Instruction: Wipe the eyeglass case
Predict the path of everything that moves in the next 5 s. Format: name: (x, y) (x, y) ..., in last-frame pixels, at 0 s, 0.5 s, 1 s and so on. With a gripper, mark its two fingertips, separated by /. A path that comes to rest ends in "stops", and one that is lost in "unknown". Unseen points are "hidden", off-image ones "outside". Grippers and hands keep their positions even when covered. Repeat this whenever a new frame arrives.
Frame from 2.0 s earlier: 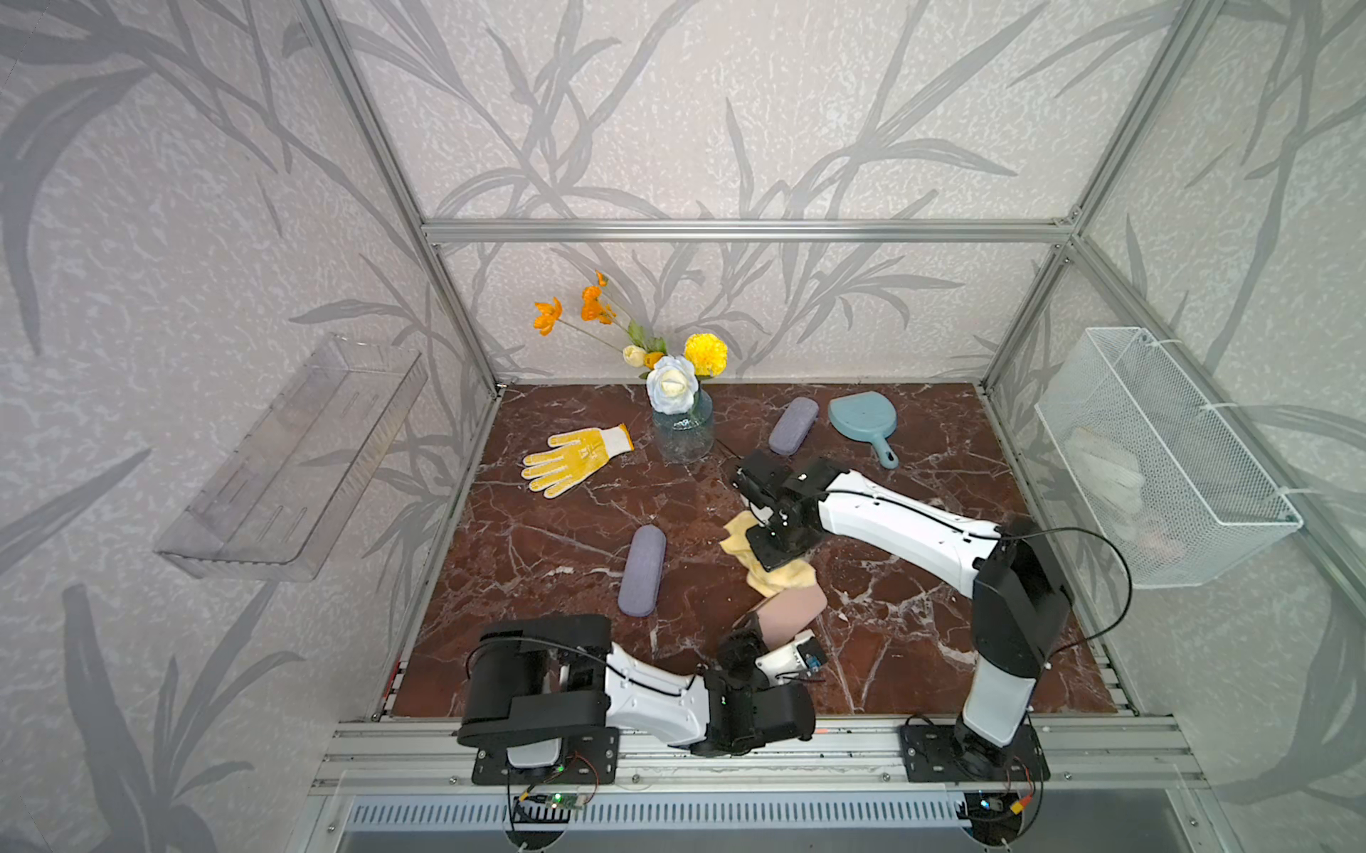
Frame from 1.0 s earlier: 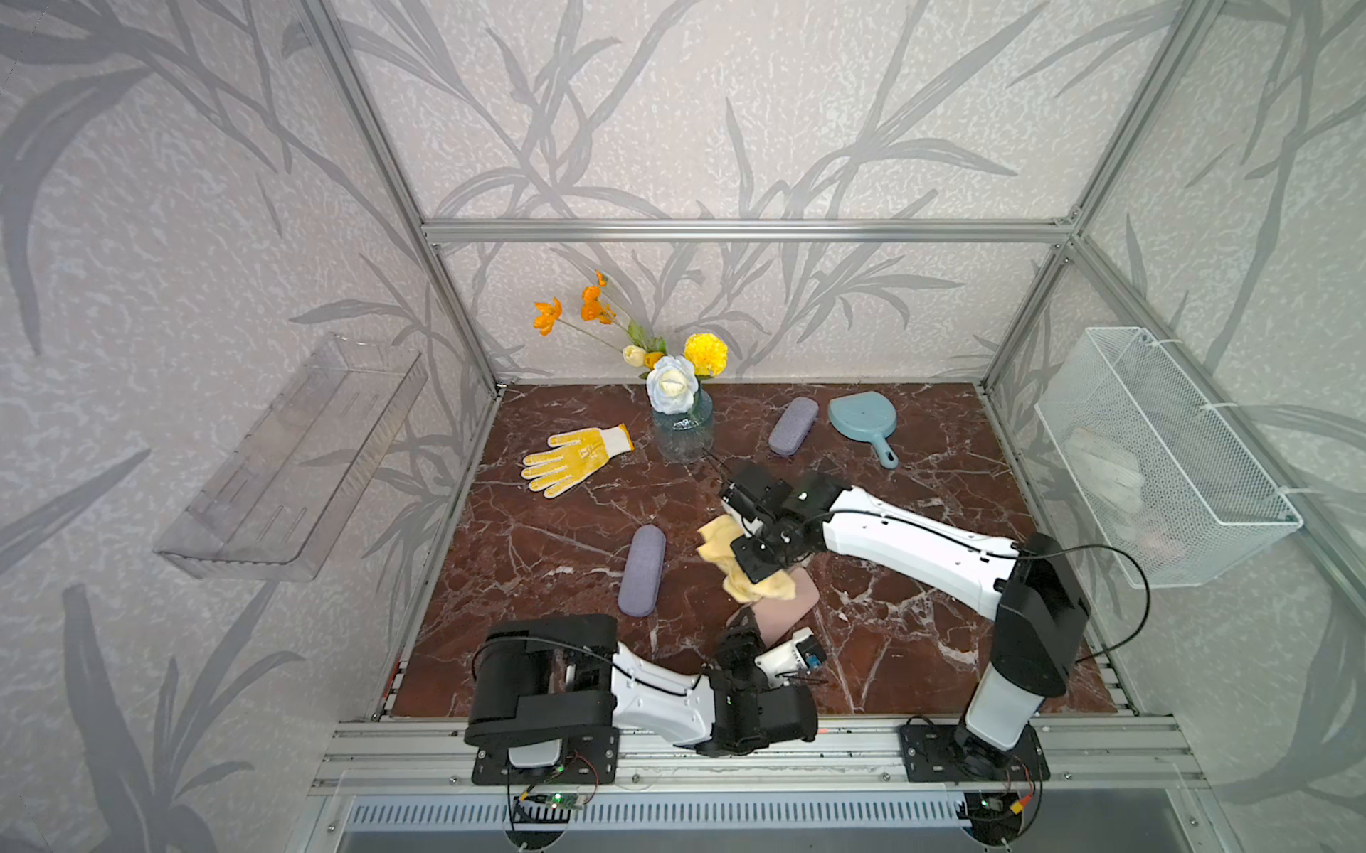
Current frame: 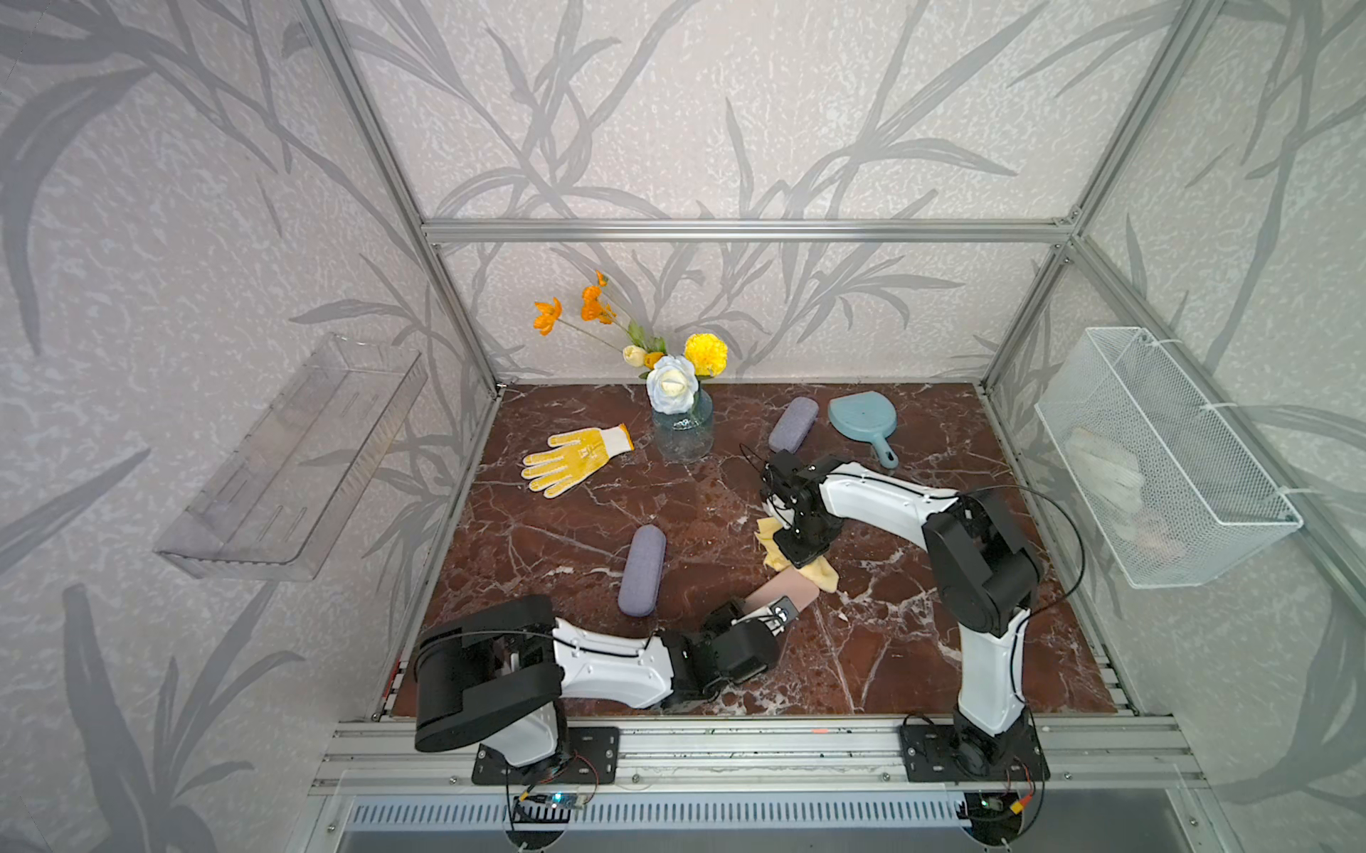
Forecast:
pink eyeglass case: (781, 595) (781, 590) (782, 587) (781, 581) (773, 575) (760, 573) (770, 579) (765, 587) stops
yellow cloth: (794, 552) (815, 596) (811, 571) (822, 562) (826, 585) (788, 607) (809, 551) (785, 577) (796, 547) (794, 542) (778, 554)
robot's left gripper: (743, 604)/(765, 637) (741, 606)/(765, 638) (739, 596)/(766, 624) (738, 594)/(766, 620) (739, 592)/(768, 609) (738, 593)/(766, 606) (740, 599)/(767, 611) stops
robot's right gripper: (799, 563)/(801, 561) (819, 592)/(821, 591) (831, 555)/(834, 555) (819, 582)/(822, 581) (828, 571)/(830, 570) (774, 607)/(777, 606) (817, 537)/(820, 536) (775, 585)/(778, 584) (826, 521)/(829, 520) (786, 564)/(789, 564) (782, 545)/(785, 544)

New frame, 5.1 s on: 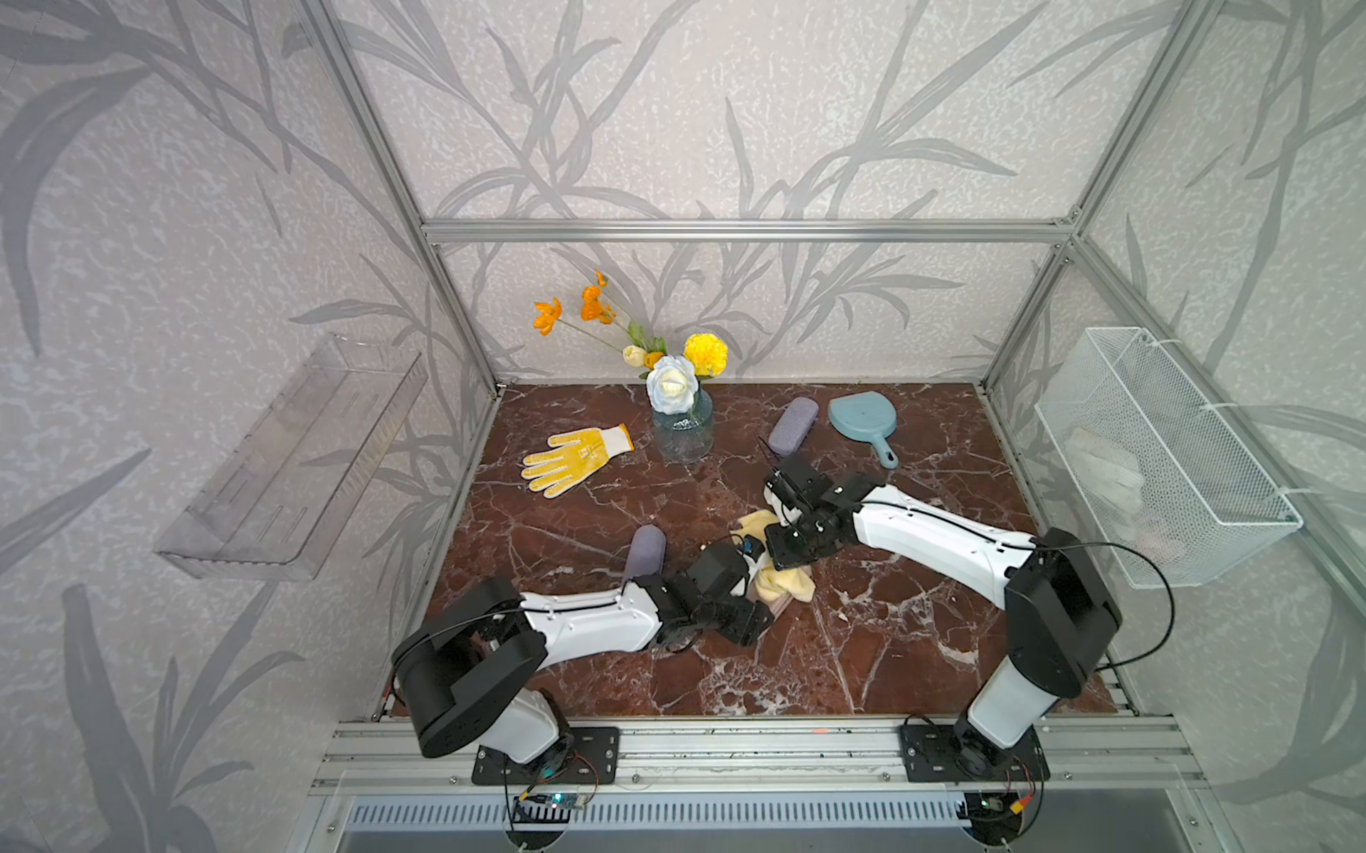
yellow cloth: (775, 557) (824, 557) (807, 564) (733, 561) (773, 542) (790, 553) (811, 616) (841, 586) (803, 544) (816, 540) (825, 539)
robot's left gripper: (740, 601)/(769, 620) (733, 605)/(761, 633) (729, 609)/(756, 638) (729, 610)/(755, 640) (729, 609)/(755, 640) (728, 605)/(755, 633) (729, 593)/(759, 615) (736, 594)/(773, 616) (758, 614)/(800, 632) (732, 576)/(780, 604) (695, 551)/(738, 571)
robot's right gripper: (778, 558)/(781, 557) (826, 549)/(829, 548) (803, 581)/(805, 581) (738, 547)/(741, 546) (784, 548)/(787, 547) (788, 560)/(790, 559) (815, 623)/(817, 622) (850, 589)/(853, 590) (801, 550)/(803, 550) (776, 541)/(779, 541) (839, 585)/(842, 586)

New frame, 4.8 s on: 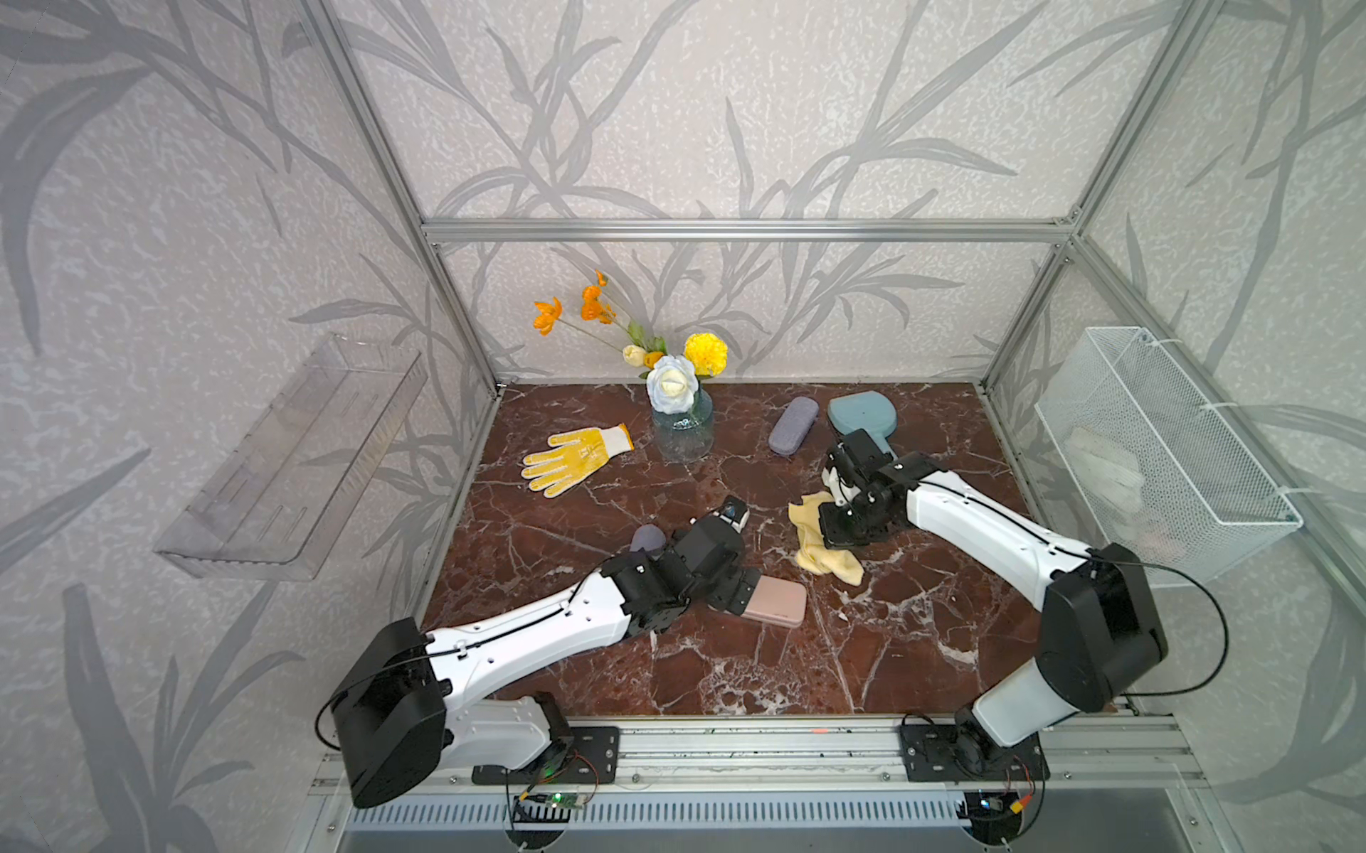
yellow cloth: (824, 537) (826, 542) (828, 547) (830, 552) (806, 587) (796, 599) (798, 595) (839, 567) (783, 601) (782, 595) (789, 582)
robot's left gripper: (701, 546)/(751, 576) (708, 569)/(749, 580) (727, 609)/(767, 616) (728, 584)/(767, 621) (741, 595)/(765, 637) (744, 600)/(764, 633) (742, 605)/(763, 639) stops
robot's right gripper: (826, 544)/(829, 544) (836, 592)/(839, 592) (805, 552)/(808, 552) (833, 555)/(836, 554) (812, 586)/(815, 585) (823, 580)/(826, 580) (801, 600)/(803, 600) (843, 568)/(846, 567) (788, 608)/(791, 608) (826, 555)/(829, 554) (823, 582)/(826, 582)

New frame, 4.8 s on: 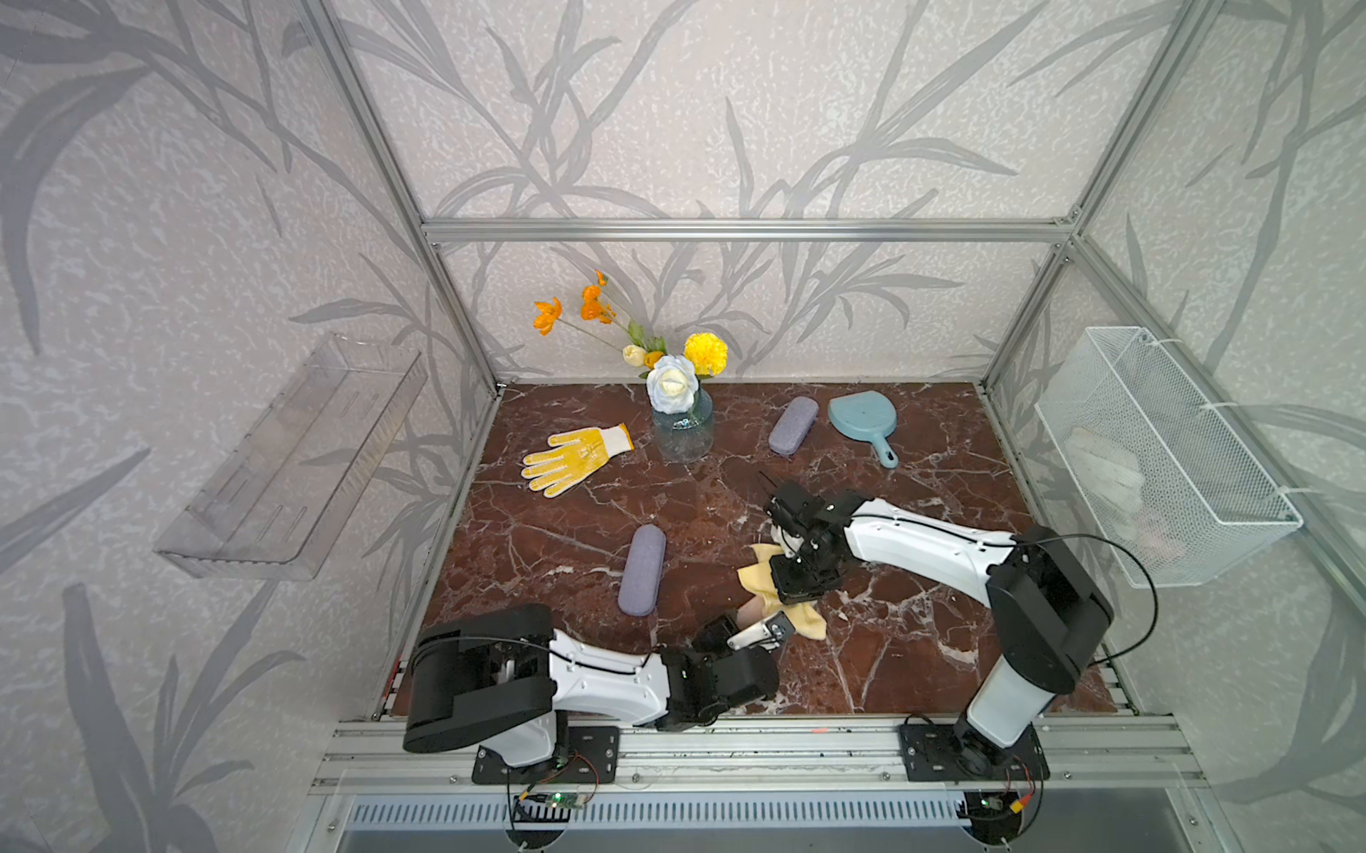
yellow cloth: (781, 591) (801, 568) (821, 545) (809, 548) (751, 591) (854, 554) (761, 574) (834, 557) (740, 584) (809, 571) (845, 554)
robot's right gripper: (786, 600)/(789, 600) (838, 569)/(841, 568) (824, 581)/(827, 581) (791, 533)/(794, 532) (766, 591)/(768, 590) (853, 545)/(855, 544) (745, 595)/(748, 594) (839, 554)/(842, 553) (742, 599)/(745, 598) (831, 561)/(833, 561) (854, 539)/(857, 537)

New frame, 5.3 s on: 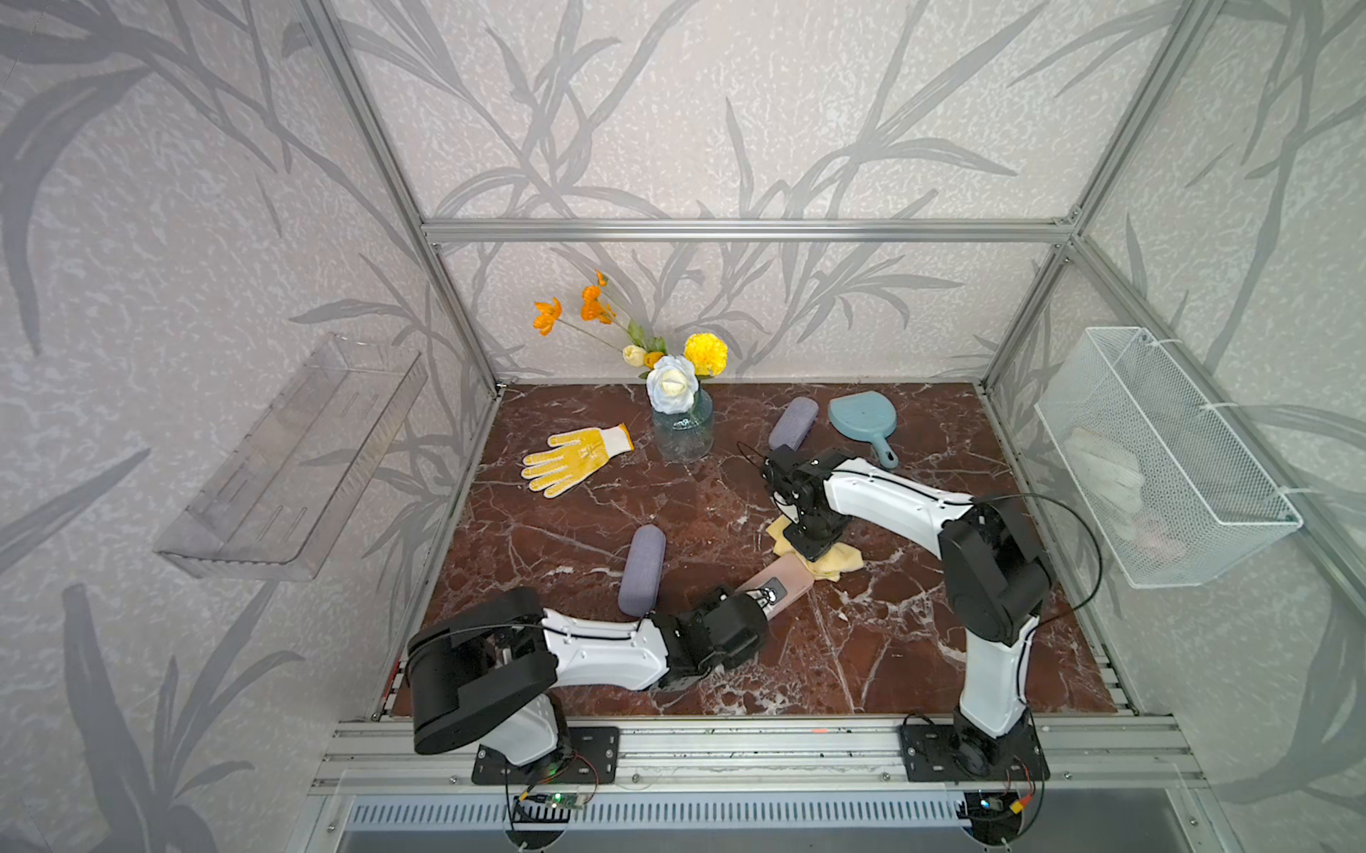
yellow cloth: (813, 548) (811, 554) (836, 553) (826, 540) (809, 565) (820, 608) (837, 572) (785, 623) (796, 598) (794, 572) (798, 559)
robot's right gripper: (819, 546)/(821, 544) (809, 569)/(811, 567) (831, 603)/(833, 602) (826, 534)/(828, 533) (807, 568)/(809, 566) (813, 613)/(815, 612) (831, 569)/(834, 569) (775, 609)/(778, 608) (801, 565)/(804, 565) (791, 577)/(794, 577) (802, 559)/(804, 559)

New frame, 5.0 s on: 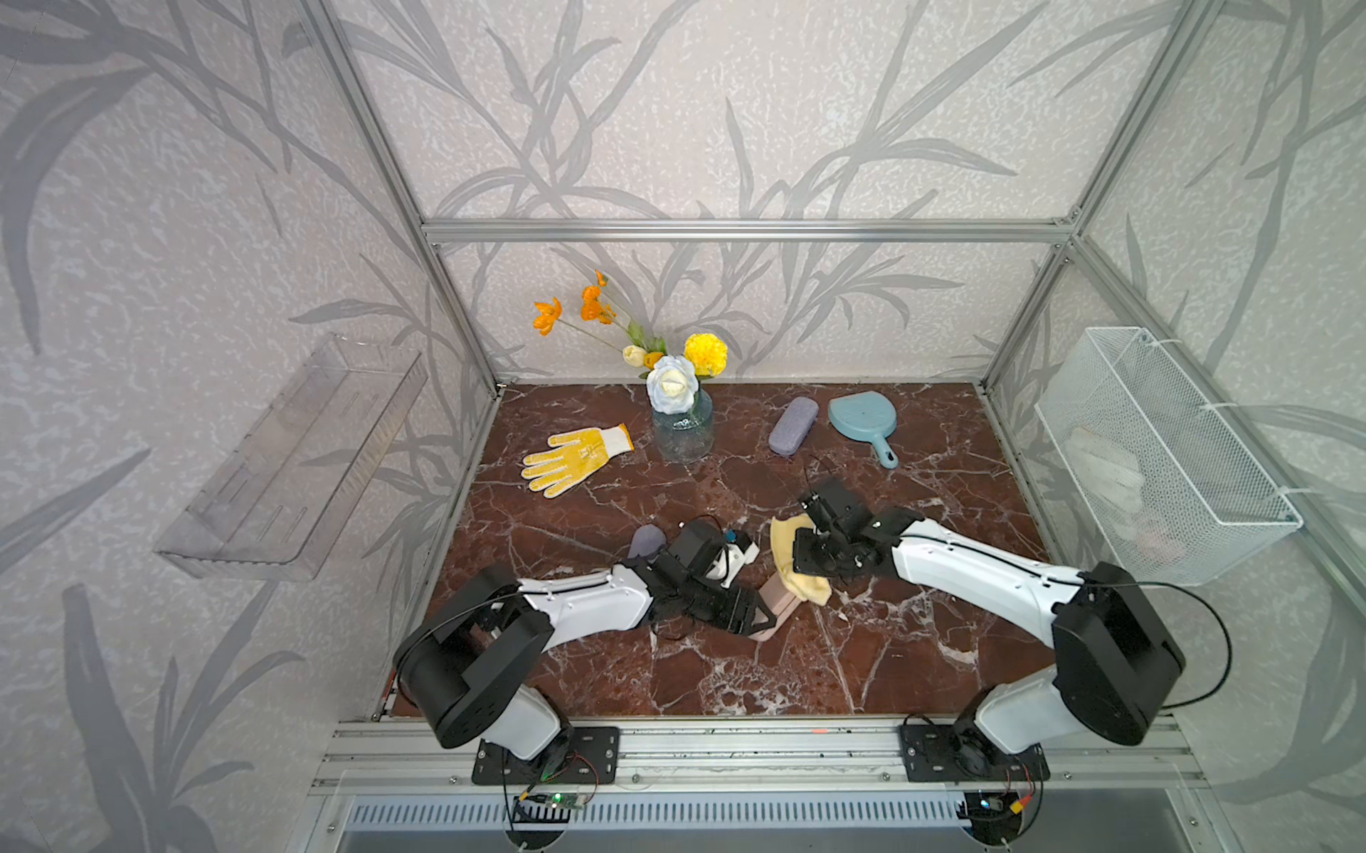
pink eyeglass case: (777, 595) (779, 574) (781, 552) (779, 535) (773, 543) (767, 563) (773, 563) (775, 555) (769, 576) stops
yellow cloth: (798, 559) (841, 552) (807, 554) (773, 606) (794, 535) (806, 505) (818, 540) (792, 551) (774, 497) (803, 550) (797, 592)
robot's left gripper: (747, 616)/(773, 623) (746, 598)/(769, 601) (752, 584)/(775, 587) (752, 567)/(776, 570) (751, 576)/(774, 580) (751, 605)/(773, 609) (758, 601)/(779, 605) (765, 588)/(785, 594) (755, 618)/(776, 621) (759, 627)/(780, 630) (757, 630)/(778, 632)
robot's right gripper: (802, 559)/(804, 559) (841, 552)/(844, 553) (795, 543)/(796, 545) (766, 579)/(767, 581) (784, 517)/(785, 519) (810, 485)/(811, 487) (789, 554)/(791, 555) (772, 544)/(774, 546) (771, 490)/(771, 491) (799, 549)/(801, 550) (780, 593)/(782, 594)

